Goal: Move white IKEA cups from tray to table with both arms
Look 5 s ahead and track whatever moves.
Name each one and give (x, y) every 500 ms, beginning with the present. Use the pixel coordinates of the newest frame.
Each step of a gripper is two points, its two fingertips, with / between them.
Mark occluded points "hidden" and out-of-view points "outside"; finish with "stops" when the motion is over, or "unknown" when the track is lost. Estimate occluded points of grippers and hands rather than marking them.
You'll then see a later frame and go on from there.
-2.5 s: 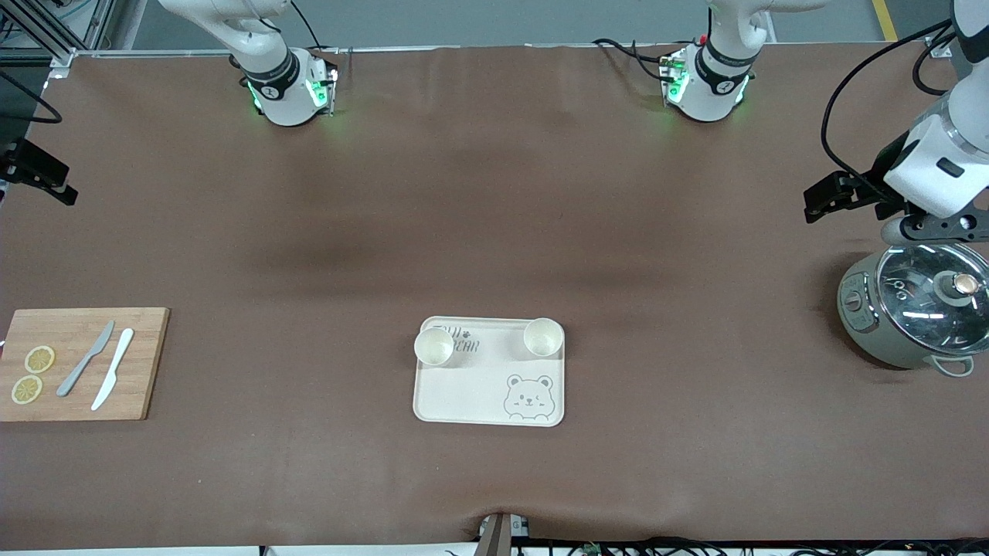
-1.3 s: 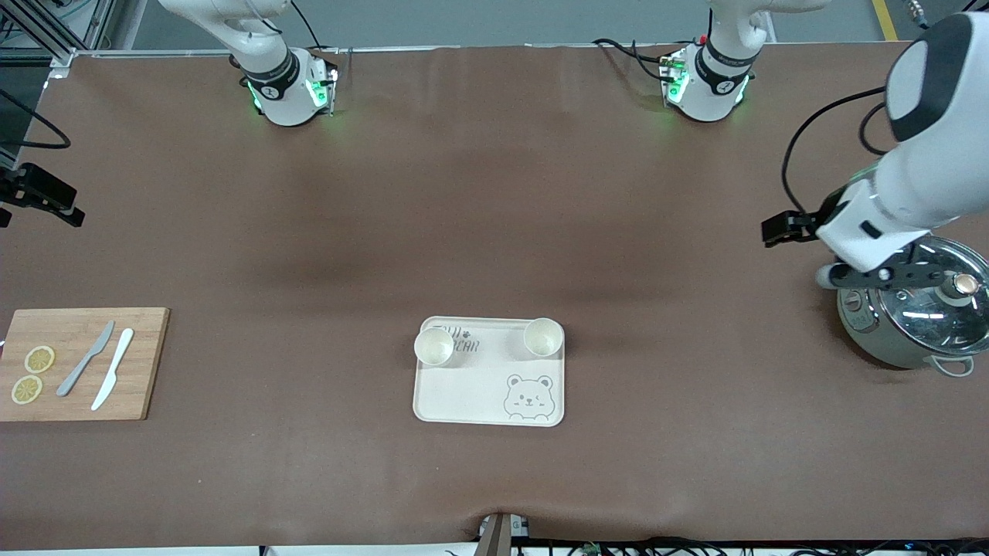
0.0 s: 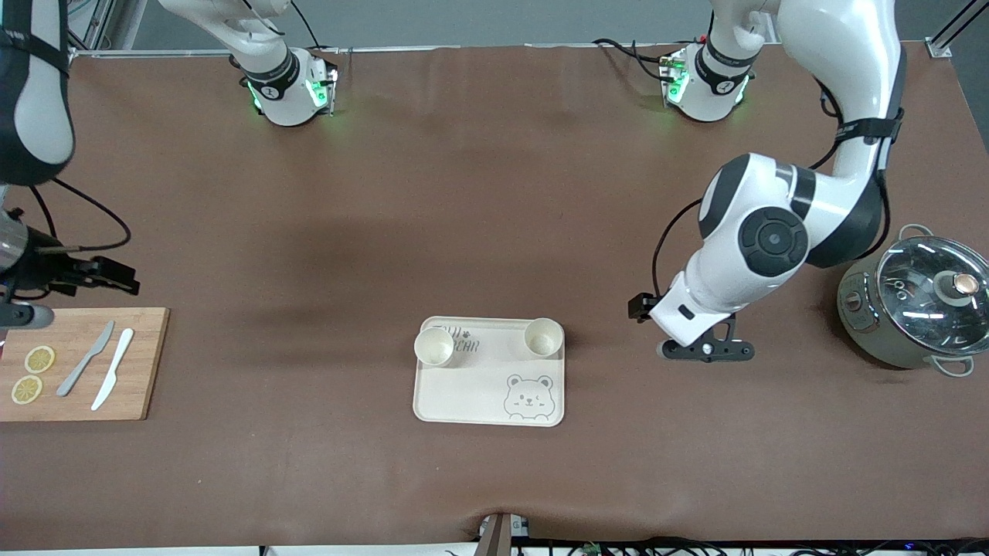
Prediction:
white cup: (434, 346) (434, 346) (434, 346) (434, 346) (434, 346) (435, 347) (436, 349) (427, 346) (328, 338) (262, 318) (212, 296)
white cup: (542, 337) (542, 337) (542, 337) (542, 337) (542, 337) (542, 343) (542, 349) (601, 359) (700, 353) (730, 343) (740, 332)
robot's left gripper: (640, 318)/(691, 319) (622, 328)/(670, 329) (584, 325)/(629, 323) (548, 327)/(587, 323) (547, 335)/(574, 333) (554, 339)/(556, 339) (557, 350)/(558, 350) (613, 360)/(614, 360) (726, 355)/(727, 355) (766, 341)/(767, 341) (757, 332)/(759, 332)
robot's right gripper: (77, 290)/(134, 289) (183, 326)/(229, 327) (270, 340)/(309, 351) (342, 331)/(378, 350) (383, 329)/(417, 351) (396, 329)/(425, 348) (419, 337)/(428, 343) (417, 340)/(418, 340) (314, 334)/(315, 334) (214, 310)/(215, 310) (190, 297)/(191, 297)

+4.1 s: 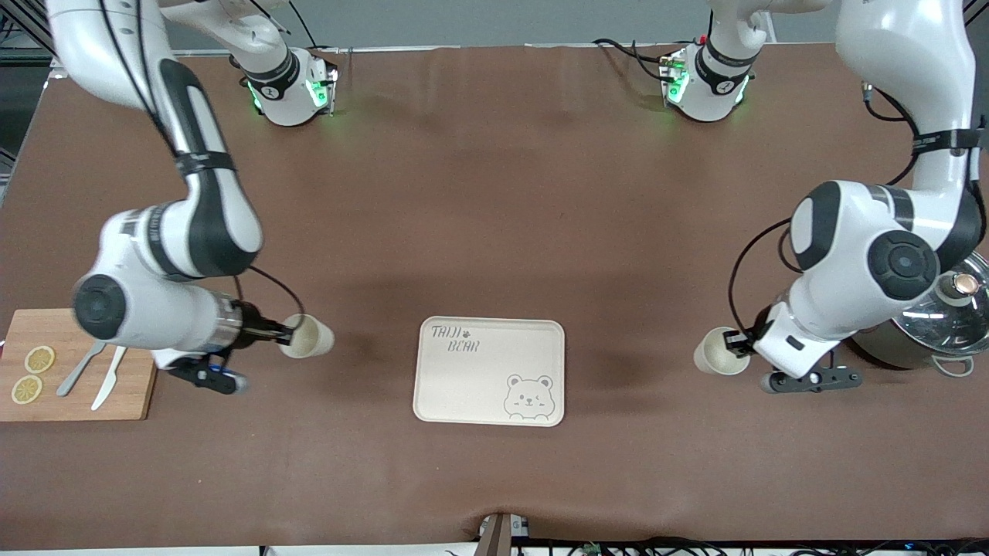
white cup: (307, 337) (251, 313) (212, 296) stops
white cup: (720, 352) (733, 340) (737, 331) (728, 329) stops
robot's left gripper: (740, 352)/(742, 352) (766, 340)/(768, 339) (755, 332)/(756, 332) (740, 331)/(741, 331) (745, 331)/(746, 331) (732, 337)/(751, 336) (753, 330)/(801, 329) (793, 296)/(851, 296) (811, 270)/(873, 270) (821, 259)/(884, 258) (836, 218)/(903, 216)
robot's right gripper: (286, 331)/(287, 331) (202, 307)/(203, 307) (188, 295)/(189, 295) (190, 293)/(195, 293) (162, 297)/(195, 295) (100, 331)/(150, 322) (26, 271)/(89, 258) (37, 186)/(98, 187) (31, 187)/(99, 182) (14, 186)/(84, 181) (16, 186)/(85, 181)

